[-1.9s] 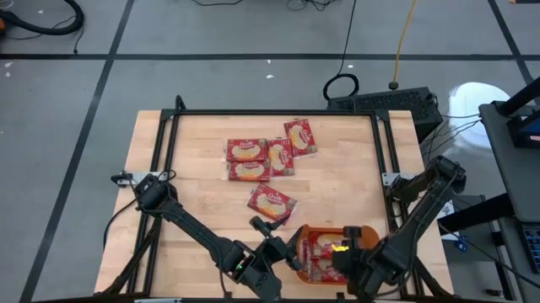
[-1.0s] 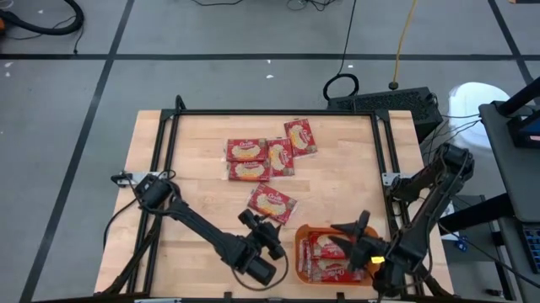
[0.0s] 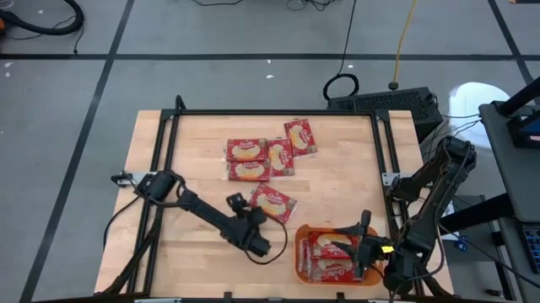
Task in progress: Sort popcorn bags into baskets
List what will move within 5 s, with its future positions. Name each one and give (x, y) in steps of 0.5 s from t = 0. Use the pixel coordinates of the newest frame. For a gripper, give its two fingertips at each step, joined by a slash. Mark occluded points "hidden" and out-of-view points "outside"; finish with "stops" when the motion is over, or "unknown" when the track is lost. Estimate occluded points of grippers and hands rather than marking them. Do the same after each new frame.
red popcorn bag: (273, 203) (273, 203) (273, 203) (274, 201) (274, 196) (273, 194) (272, 198) (272, 198) (272, 195) (280, 192) (288, 185)
robot's left gripper: (245, 201)/(250, 212) (250, 200)/(254, 211) (250, 200)/(254, 211) (253, 203)/(255, 210) (257, 207)/(257, 207) (261, 210)/(261, 210) (260, 225)/(260, 226) (251, 209)/(258, 221) (255, 211)/(255, 212) (266, 207)/(266, 207) (272, 200)/(272, 200)
robot's right gripper: (331, 241)/(333, 231) (332, 242)/(333, 232) (333, 251)/(333, 240) (333, 251)/(332, 240) (332, 252)/(331, 241) (328, 259)/(327, 248) (323, 253)/(323, 242) (323, 251)/(323, 240) (322, 252)/(322, 241) (319, 247)/(319, 236) (319, 245)/(320, 234)

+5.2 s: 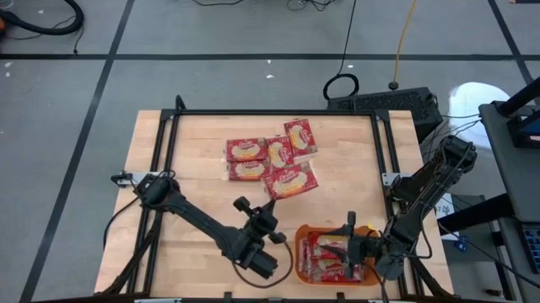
red popcorn bag: (290, 181) (294, 206) (315, 262) (325, 272) (335, 282) (343, 289) (342, 285) (335, 266) (335, 264) (336, 267) (336, 260)
robot's left gripper: (274, 199)/(274, 199) (272, 224)/(272, 225) (283, 270)/(283, 270) (297, 297)/(297, 297) (311, 293)/(311, 293) (317, 286)/(317, 286) (314, 275)/(314, 278) (288, 256)/(295, 272) (280, 256)/(288, 271) (284, 258)/(290, 271) (289, 247)/(296, 258)
robot's right gripper: (320, 245)/(321, 234) (322, 238)/(323, 227) (323, 259)/(322, 248) (340, 271)/(339, 260) (349, 286)/(347, 278) (353, 292)/(352, 285) (351, 287)/(351, 286) (343, 266)/(343, 264) (342, 270)/(341, 268) (341, 267)/(341, 265) (337, 250)/(337, 248)

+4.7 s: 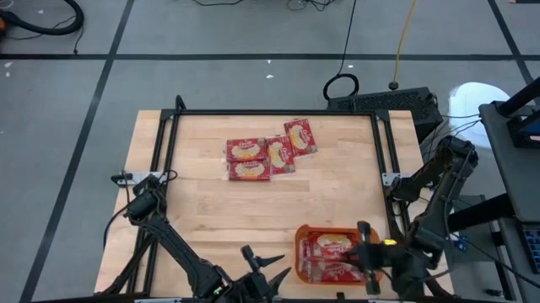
red popcorn bag: (336, 268) (336, 254) (334, 251) (333, 256) (334, 259) (333, 260) (333, 258) stops
robot's left gripper: (286, 255)/(292, 267) (292, 244)/(298, 256) (300, 242)/(305, 254) (300, 246)/(305, 258) (300, 248)/(304, 260) (299, 248)/(304, 260) (298, 240)/(303, 251) (280, 208)/(287, 217) (249, 173)/(255, 180) (249, 154)/(254, 162) (222, 159)/(227, 165)
robot's right gripper: (338, 260)/(338, 258) (338, 244)/(338, 242) (339, 244)/(339, 242) (338, 269)/(338, 260) (336, 271)/(335, 263) (327, 259)/(326, 251) (329, 271)/(325, 261) (326, 248)/(324, 238) (318, 236)/(316, 226) (318, 237)/(317, 228) (323, 245)/(321, 236)

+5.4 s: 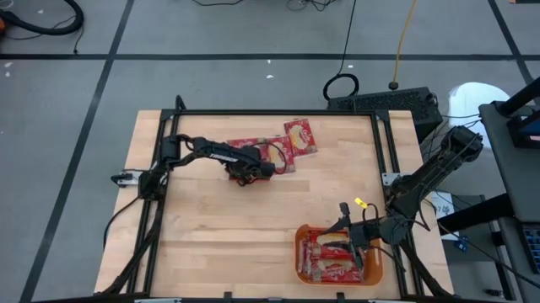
red popcorn bag: (246, 150) (247, 149) (248, 152) (249, 157) (255, 169) (267, 185) (283, 202) (299, 220) (301, 218) (303, 217) (301, 223)
robot's left gripper: (221, 159)/(226, 166) (222, 156)/(226, 161) (226, 158)/(226, 158) (236, 158)/(236, 159) (245, 163)/(245, 163) (256, 166)/(256, 166) (277, 183)/(277, 183) (291, 202)/(291, 202) (300, 204)/(300, 204) stops
robot's right gripper: (323, 244)/(320, 235) (323, 244)/(320, 235) (323, 244)/(320, 235) (320, 234)/(320, 225) (320, 229)/(320, 220) (318, 227)/(318, 218) (318, 227)/(318, 218) (317, 216)/(320, 215) (313, 226)/(318, 232) (304, 215)/(307, 223) (304, 217)/(309, 223)

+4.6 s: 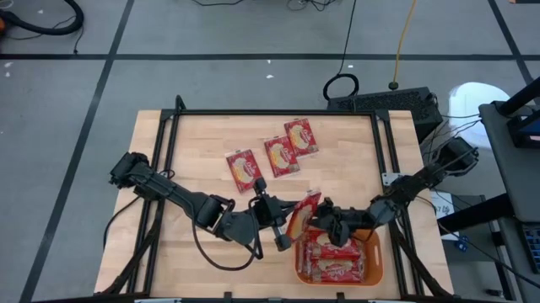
red popcorn bag: (303, 217) (300, 225) (305, 233) (311, 240) (318, 246) (327, 243) (335, 240) (335, 247) stops
robot's left gripper: (302, 202)/(302, 202) (297, 202)/(297, 202) (284, 200)/(284, 201) (275, 204)/(281, 214) (261, 205)/(271, 216) (270, 214)/(279, 225) (274, 214)/(282, 226) stops
robot's right gripper: (303, 212)/(307, 220) (305, 218)/(309, 223) (305, 224)/(305, 224) (308, 237)/(308, 235) (318, 245)/(318, 243) (327, 260)/(326, 258) (341, 240)/(341, 238) (346, 258)/(346, 255) (346, 250)/(347, 248) (342, 257)/(342, 254) (345, 274)/(342, 263)

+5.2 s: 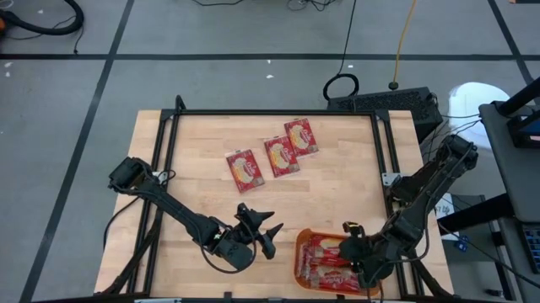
red popcorn bag: (334, 249) (337, 255) (336, 252) (337, 252) (336, 253) (335, 258) (336, 267) (336, 271) (337, 276) stops
robot's left gripper: (275, 213)/(283, 224) (275, 213)/(283, 225) (280, 219)/(288, 230) (283, 246)/(287, 262) (299, 282)/(299, 291) (300, 280)/(301, 281) (305, 275)/(305, 276) (306, 271)/(306, 272) (307, 266)/(307, 268) outside (312, 299)/(312, 300)
robot's right gripper: (339, 268)/(337, 260) (331, 272)/(331, 272) (332, 274)/(332, 274) (334, 238)/(334, 238) (331, 248)/(331, 248) (331, 252)/(331, 252) (331, 266)/(331, 266) (333, 276)/(333, 276) (337, 272)/(337, 272) (352, 280)/(352, 280) (349, 276)/(349, 276)

